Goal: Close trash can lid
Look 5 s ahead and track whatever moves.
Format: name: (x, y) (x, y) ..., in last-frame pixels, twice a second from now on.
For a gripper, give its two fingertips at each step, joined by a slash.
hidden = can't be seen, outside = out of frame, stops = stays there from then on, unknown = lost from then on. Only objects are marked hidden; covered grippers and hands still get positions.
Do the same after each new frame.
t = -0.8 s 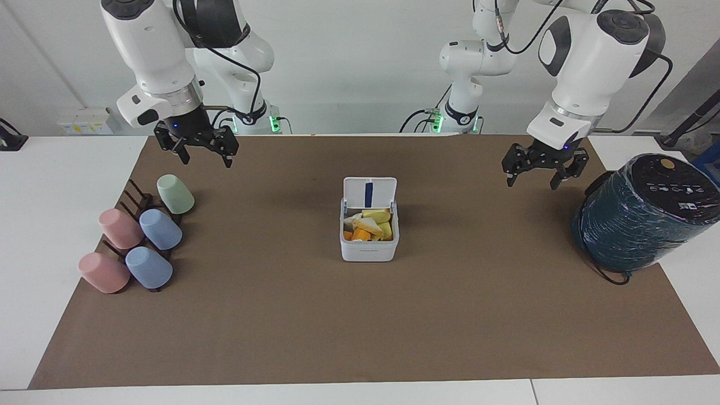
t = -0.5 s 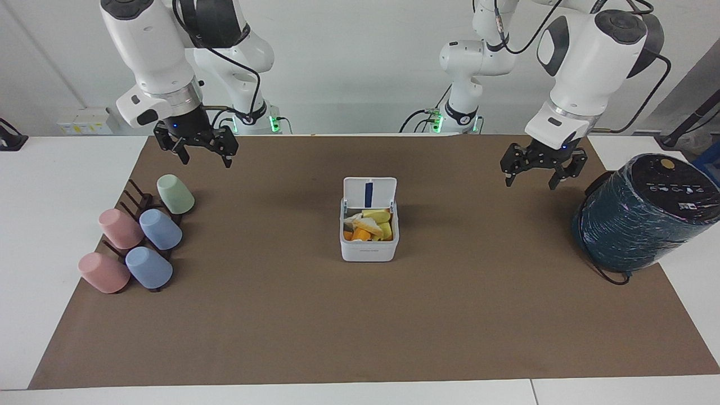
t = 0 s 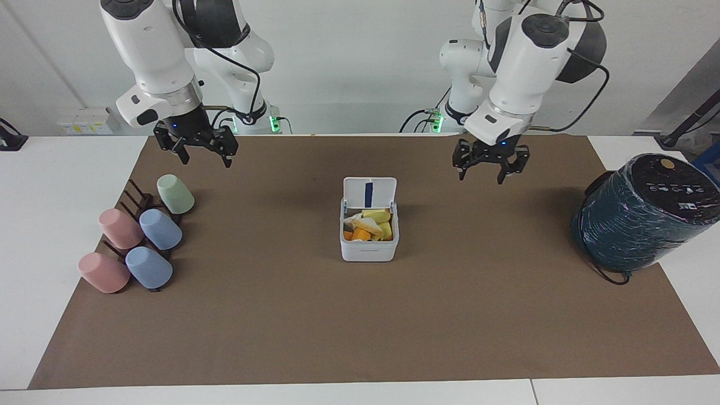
white trash can lid: (370, 192) (370, 192) (370, 193) (369, 205) (369, 216) stops
right gripper: (461, 180)/(499, 185) (411, 166)/(425, 167) (370, 176)/(382, 177) (373, 205)/(382, 207) (366, 228)/(373, 230) (364, 233)/(370, 235) (376, 223)/(390, 223) (440, 194)/(482, 198) (496, 176)/(538, 180) (521, 169)/(563, 174) (522, 169)/(565, 175)

